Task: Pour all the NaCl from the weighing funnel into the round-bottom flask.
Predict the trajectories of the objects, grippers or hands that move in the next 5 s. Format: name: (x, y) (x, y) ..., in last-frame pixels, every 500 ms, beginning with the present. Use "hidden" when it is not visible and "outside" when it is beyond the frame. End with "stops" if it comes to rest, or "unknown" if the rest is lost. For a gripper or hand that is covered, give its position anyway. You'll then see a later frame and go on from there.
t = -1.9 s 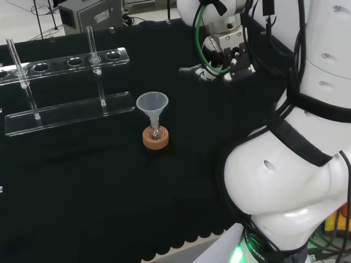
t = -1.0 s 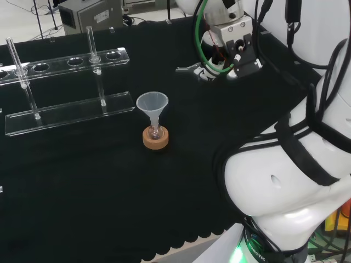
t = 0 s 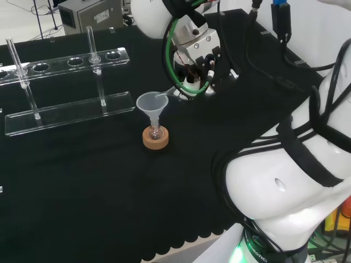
robot's hand: (186, 96) (182, 95) (180, 93) (182, 92) (184, 90) (183, 88) (185, 88) (185, 86) stops

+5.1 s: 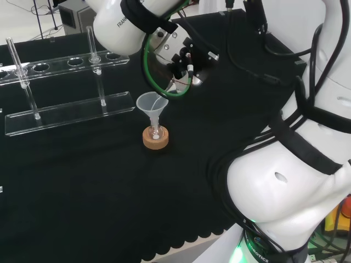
robot's hand: (183, 85) (183, 85) (183, 84) (183, 85) (183, 84) (183, 83) (183, 82) (183, 81) (181, 81) (178, 73) (182, 73)

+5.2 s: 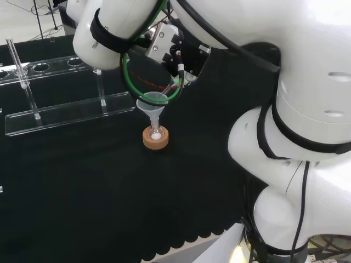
robot's hand: (185, 77) (182, 77) (176, 76) (176, 75) (176, 74) (175, 74) (174, 72) (174, 71) (175, 71) (178, 70) (183, 69)

